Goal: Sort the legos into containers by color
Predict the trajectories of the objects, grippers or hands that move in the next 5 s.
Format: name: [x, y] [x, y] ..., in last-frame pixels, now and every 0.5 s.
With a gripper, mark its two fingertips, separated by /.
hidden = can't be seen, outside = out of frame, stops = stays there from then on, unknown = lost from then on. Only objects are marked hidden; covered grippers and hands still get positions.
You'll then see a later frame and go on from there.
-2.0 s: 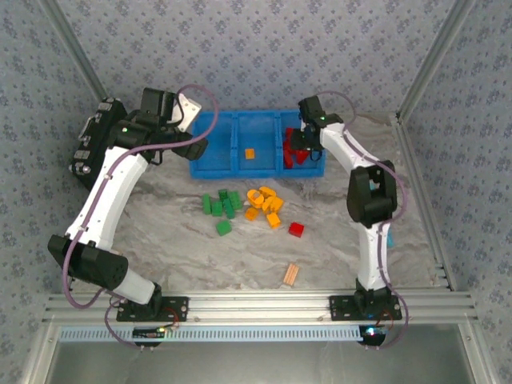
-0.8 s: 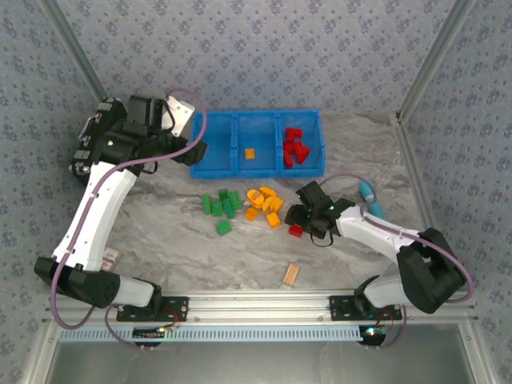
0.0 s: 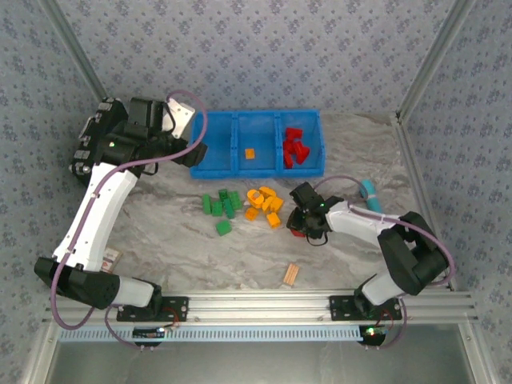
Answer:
red square brick: [298, 230] [296, 222] [298, 152] [293, 134] [292, 136] stops
robot's left gripper: [170, 132]/[200, 148] [170, 132]/[200, 147] [169, 132]/[199, 148] [170, 134]/[199, 150] [169, 134]/[198, 151] [170, 134]/[198, 151] [191, 189]/[218, 198] [212, 211]/[237, 220] [212, 220]/[236, 227] [215, 225]/[234, 229] [216, 225]/[232, 229]
robot's right gripper: [293, 225]/[305, 230] [292, 216]/[304, 221] [298, 151]/[310, 154] [292, 127]/[303, 129] [290, 125]/[303, 126] [288, 130]/[303, 131] [293, 133]/[310, 131] [293, 169]/[311, 166] [297, 189]/[314, 189] [300, 188]/[318, 188] [301, 189]/[319, 190]

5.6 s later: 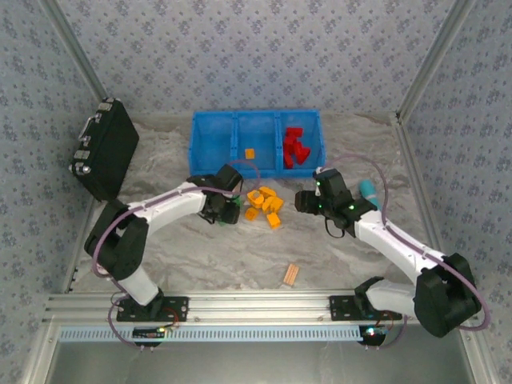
green square brick: [223, 218] hidden hidden [220, 156] stops
orange square brick: [274, 220] [274, 220] hidden hidden hidden hidden hidden hidden [267, 154] stops
robot's left gripper: [219, 215]/[232, 218] [213, 150]/[227, 152] [210, 151]/[223, 150] [210, 148]/[226, 147] [208, 137]/[225, 138] [183, 173]/[203, 175] [181, 197]/[200, 197] [188, 202]/[206, 200] [195, 201]/[212, 199] [196, 203]/[210, 202] [197, 203]/[205, 203]
robot's right gripper: [300, 198]/[317, 199] [277, 215]/[294, 212] [268, 227]/[285, 222] [265, 222]/[281, 216] [273, 219]/[281, 216] [271, 206]/[278, 203] [255, 153]/[263, 150] [257, 136]/[264, 134] [252, 145]/[262, 142] [251, 145]/[262, 142] [256, 147]/[268, 143]

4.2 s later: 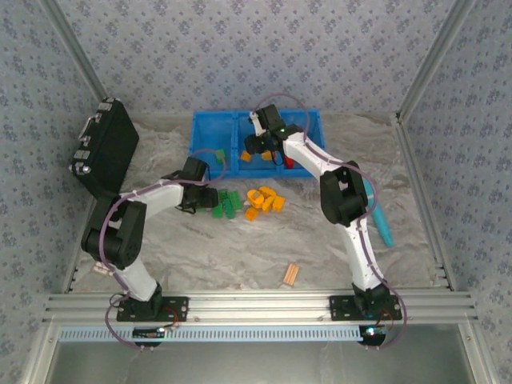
long green brick: [206, 204] [206, 203] [205, 202] hidden hidden hidden [216, 148] stops
robot's left gripper: [195, 203]/[212, 201] [196, 203]/[208, 202] [197, 203]/[205, 203] [202, 163]/[210, 163] [209, 142]/[217, 142] [210, 144]/[219, 144] [210, 149]/[223, 149] [206, 135]/[221, 135] [189, 128]/[207, 129] [175, 137]/[193, 138] [164, 141]/[184, 142]
robot's right gripper: [251, 145]/[262, 142] [252, 147]/[264, 143] [258, 145]/[270, 141] [269, 170]/[283, 165] [260, 180]/[275, 174] [248, 195]/[261, 187] [244, 196]/[257, 188] [246, 198]/[258, 189] [251, 196]/[257, 190] [252, 195]/[257, 190] [252, 189]/[257, 185]

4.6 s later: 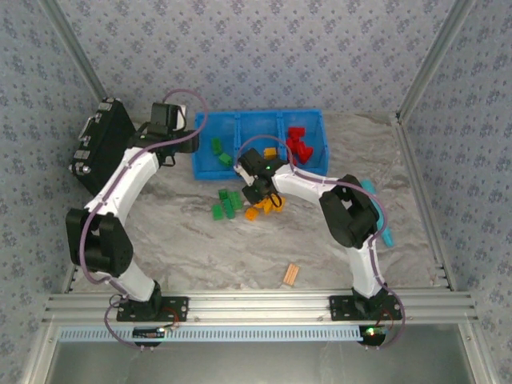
orange oval piece: [257, 200] [262, 204] [268, 207] [270, 209] [270, 209] hidden hidden hidden hidden [257, 164] [257, 164]
orange square brick: [278, 203] [288, 207] [298, 210] [302, 211] stops
orange curved piece: [268, 205] [277, 206] [285, 207] stops
small orange brick: [251, 214] [250, 218] [248, 222] stops
robot's left gripper: [173, 138]/[192, 139] [165, 149]/[185, 150] [168, 160]/[188, 161] [169, 161]/[189, 163] [167, 164]/[187, 166] [171, 173]/[191, 175] [193, 198]/[211, 197] [205, 211]/[223, 209] [206, 216]/[224, 214] [207, 215]/[220, 214] [207, 217]/[216, 216]
robot's right gripper: [253, 196]/[259, 191] [249, 182]/[254, 178] [258, 190]/[270, 181] [261, 209]/[277, 195] [260, 215]/[275, 201] [267, 213]/[274, 207] [265, 195]/[271, 190] [258, 159]/[265, 155] [258, 152]/[265, 148] stops

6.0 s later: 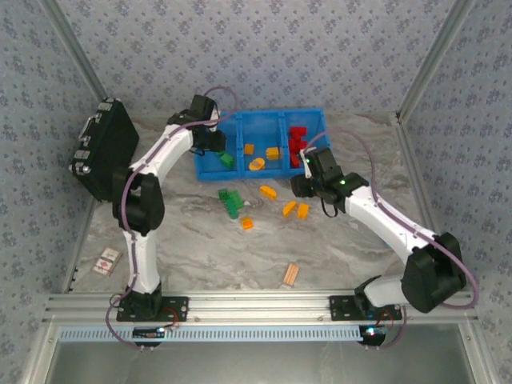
robot's left gripper: [212, 146]/[221, 146] [214, 151]/[224, 151] [214, 150]/[225, 151] [212, 142]/[224, 143] [205, 154]/[218, 157] [195, 155]/[210, 160] [185, 178]/[203, 184] [191, 202]/[210, 201] [204, 212]/[224, 208] [212, 209]/[231, 205] [218, 211]/[236, 207]
robot's right gripper: [297, 183]/[312, 179] [299, 194]/[315, 194] [299, 205]/[315, 207] [298, 211]/[313, 212] [304, 211]/[313, 212] [300, 196]/[308, 196] [278, 147]/[287, 145] [261, 147]/[268, 145] [258, 155]/[267, 153] stops

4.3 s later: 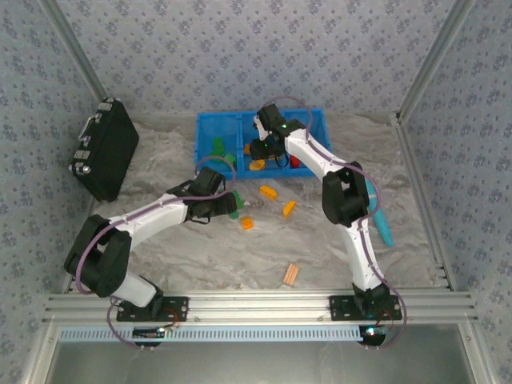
long green brick: [231, 209] [231, 209] [231, 209] hidden hidden hidden hidden hidden hidden [210, 150] [210, 150]
robot's left gripper: [212, 209]/[231, 205] [215, 210]/[234, 206] [221, 214]/[236, 210] [222, 216]/[232, 214] [222, 216]/[230, 215] [220, 221]/[227, 221] [214, 162]/[222, 162] [205, 143]/[213, 143] [211, 147]/[219, 147] [209, 145]/[219, 145] [179, 136]/[209, 139]
robot's right gripper: [256, 155]/[266, 152] [255, 159]/[266, 156] [254, 151]/[265, 149] [263, 155]/[274, 153] [280, 157]/[291, 155] [284, 159]/[295, 157] [285, 169]/[297, 168] [283, 188]/[296, 186] [282, 207]/[302, 206] [284, 207]/[302, 208] [284, 210]/[300, 211]

